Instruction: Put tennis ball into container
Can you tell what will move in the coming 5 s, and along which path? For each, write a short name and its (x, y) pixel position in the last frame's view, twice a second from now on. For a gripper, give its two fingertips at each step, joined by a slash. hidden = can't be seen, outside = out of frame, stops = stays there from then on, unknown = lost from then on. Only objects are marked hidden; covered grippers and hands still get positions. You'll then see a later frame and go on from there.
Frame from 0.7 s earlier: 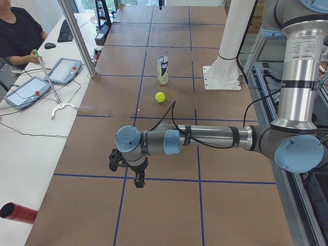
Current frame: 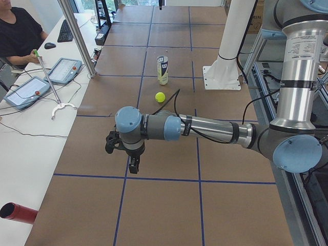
yellow tennis ball: (160, 97) (160, 97) (160, 97) (160, 97) (160, 97) (160, 97) (160, 97) (160, 97) (160, 97) (160, 96) (157, 83)
left gripper: (133, 173)/(134, 170) (141, 129)/(142, 126) (149, 94)/(149, 91) (154, 84)/(154, 80) (155, 90)/(155, 86) (157, 96)/(157, 91) (158, 98)/(159, 94) (159, 100)/(160, 95) (159, 101)/(160, 96) (159, 100)/(159, 95) (156, 88)/(157, 83)

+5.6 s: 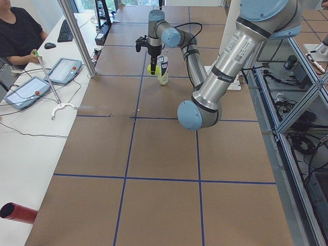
yellow tennis ball: (153, 69) (157, 56) (159, 54) (160, 54) (162, 54) (162, 59) (162, 61) stops
left gripper: (153, 74)/(153, 69) (157, 60)/(157, 55) (159, 58)/(159, 53) (160, 58)/(160, 53) (162, 58)/(162, 53) (163, 58)/(163, 53) (157, 67)/(156, 62) (133, 100)/(132, 96) (119, 136)/(116, 133) (126, 175)/(125, 172) (129, 179)/(129, 176)

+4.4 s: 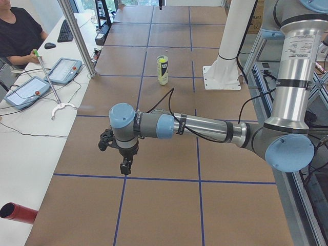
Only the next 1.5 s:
left gripper: (125, 175)/(125, 172) (128, 179)/(128, 176) (132, 183)/(132, 180) (134, 185)/(134, 182)

